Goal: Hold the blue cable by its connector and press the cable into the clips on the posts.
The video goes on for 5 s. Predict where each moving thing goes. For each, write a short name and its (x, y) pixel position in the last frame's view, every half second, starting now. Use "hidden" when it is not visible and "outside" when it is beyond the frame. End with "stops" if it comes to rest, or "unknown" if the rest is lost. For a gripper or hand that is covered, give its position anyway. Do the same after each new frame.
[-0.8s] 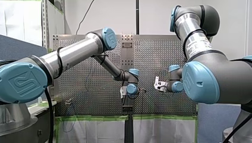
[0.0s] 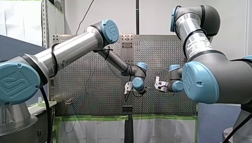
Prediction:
robot's left gripper: (143, 91) (144, 94) (145, 92) (146, 91) (146, 91) (141, 85) (135, 77) (132, 69) (128, 61) (125, 57) (119, 54)

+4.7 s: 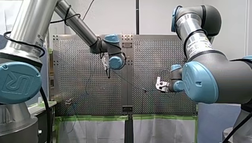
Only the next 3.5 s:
robot's left gripper: (123, 56) (117, 53) (113, 60) (110, 67) stops

